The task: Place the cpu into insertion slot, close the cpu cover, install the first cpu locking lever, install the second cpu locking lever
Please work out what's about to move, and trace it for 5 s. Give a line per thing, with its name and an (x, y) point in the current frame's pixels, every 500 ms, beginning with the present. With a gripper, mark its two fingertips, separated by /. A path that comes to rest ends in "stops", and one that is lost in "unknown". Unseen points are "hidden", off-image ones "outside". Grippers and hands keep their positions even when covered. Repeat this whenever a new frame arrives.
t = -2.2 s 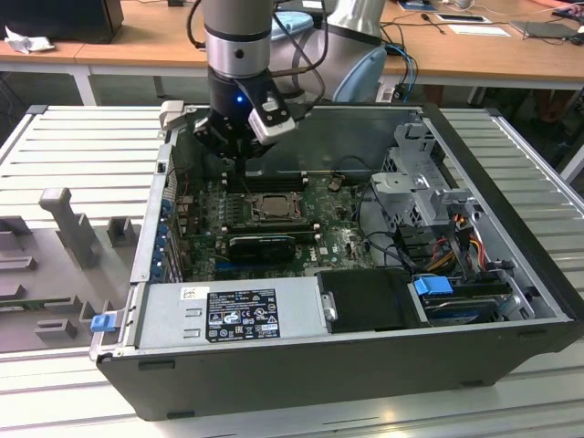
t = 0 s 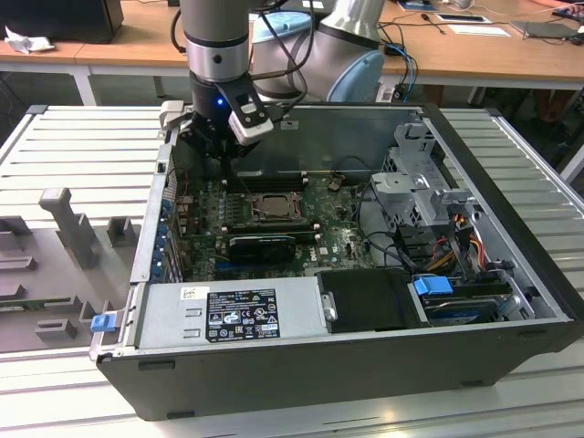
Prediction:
first metal CPU locking lever: (242, 183) (250, 183) (259, 184) (267, 184) stops
gripper: (227, 175)/(226, 175) (230, 175)/(230, 175) (242, 175)/(242, 175) (257, 175)/(256, 175) (258, 174)/(258, 174) (258, 175)/(258, 175) (258, 174)/(258, 174) (261, 178)/(260, 178) (270, 180)/(269, 180) stops

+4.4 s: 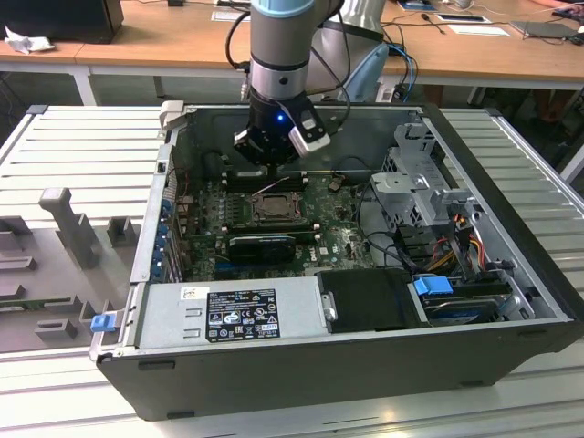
gripper: (271, 180)/(271, 180) (273, 180)/(273, 180) (275, 181)/(275, 181) (278, 182)/(278, 182) (281, 184)/(281, 184) (282, 186)/(282, 186) (283, 188)/(283, 188) (283, 190)/(283, 190) (283, 192)/(283, 192) (283, 190)/(283, 190) (284, 186)/(283, 186)

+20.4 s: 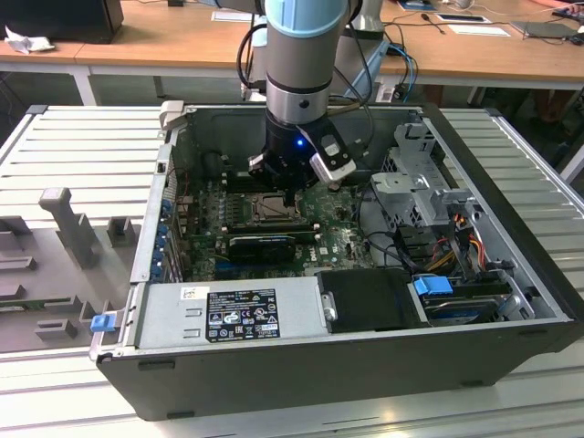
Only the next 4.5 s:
gripper: (289, 205)/(288, 205) (289, 206)/(289, 206) (289, 208)/(289, 208) (290, 210)/(289, 210) (285, 213)/(285, 213) (271, 215)/(271, 215) (264, 217)/(264, 217) (263, 221)/(263, 221) (259, 223)/(258, 223) (253, 223)/(252, 223)

